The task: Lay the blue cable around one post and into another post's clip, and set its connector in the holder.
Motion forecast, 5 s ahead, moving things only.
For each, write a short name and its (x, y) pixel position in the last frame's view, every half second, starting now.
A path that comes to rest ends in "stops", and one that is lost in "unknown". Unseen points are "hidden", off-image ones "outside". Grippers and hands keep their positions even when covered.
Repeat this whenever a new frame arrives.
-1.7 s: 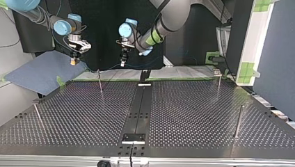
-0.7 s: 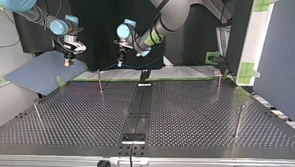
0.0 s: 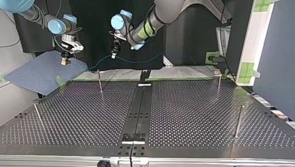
blue cable: (136, 62) (134, 63) (134, 66) (134, 68) (135, 69) (135, 67) (134, 66) (132, 66) (132, 69) stops
robot's left gripper: (113, 57) (109, 52) (109, 61) (112, 68) (111, 67) (114, 64) (108, 62) (107, 63) (110, 67) stops
robot's right gripper: (66, 62) (64, 60) (64, 65) (68, 70) (67, 70) (68, 69) (67, 70) (61, 70) (59, 71) (62, 72) (63, 72)

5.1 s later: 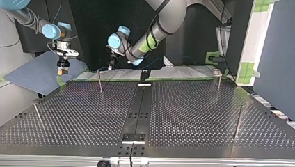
blue cable: (133, 70) (133, 74) (133, 78) (132, 80) (132, 80) (133, 79) (134, 73) (136, 70) (137, 66) stops
robot's left gripper: (110, 69) (111, 73) (112, 77) (114, 77) (116, 78) (113, 75) (112, 74) (118, 66) (121, 62) (118, 61) (117, 60)
robot's right gripper: (63, 72) (63, 73) (60, 74) (56, 74) (55, 75) (58, 75) (64, 74) (65, 74) (67, 74) stops

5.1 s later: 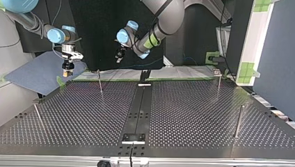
blue cable: (138, 66) (139, 66) (139, 67) (140, 67) (140, 68) (140, 71) (139, 72) (139, 75) (140, 80) (141, 85) (143, 87)
robot's left gripper: (117, 60) (120, 62) (119, 65) (113, 74) (115, 76) (122, 83) (124, 87) (130, 90) (140, 92) (153, 96) (158, 95)

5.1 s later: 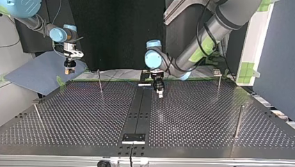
blue cable: (144, 87) (147, 91) (152, 99) (156, 97) (160, 96) (163, 90) (167, 87) (174, 85) (175, 83) (176, 86) (177, 89)
robot's left gripper: (159, 95) (170, 101) (180, 113) (188, 114) (199, 113) (215, 115) (241, 113) (274, 116) (265, 130) (268, 137) (279, 140)

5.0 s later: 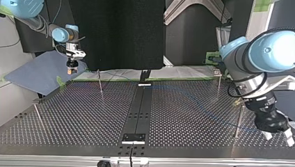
robot's left gripper: (279, 140) (278, 143) (283, 139) (277, 132) (264, 123) (255, 121) (242, 112) (243, 107) (235, 98) (221, 91) (211, 85)

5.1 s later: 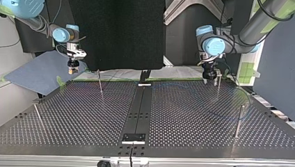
blue cable: (177, 84) (177, 84) (177, 84) (177, 84) (177, 84) (176, 85) (175, 86) (172, 86) (163, 76) (135, 57) (131, 58)
robot's left gripper: (210, 84) (204, 75) (186, 67) (183, 60) (177, 47) (170, 33) (169, 30) (168, 34) (167, 36) stops
robot's right gripper: (74, 71) (74, 71) (74, 72) (74, 72) (74, 72) (72, 72) (64, 76) (58, 81) (56, 85) (50, 89) (39, 93)

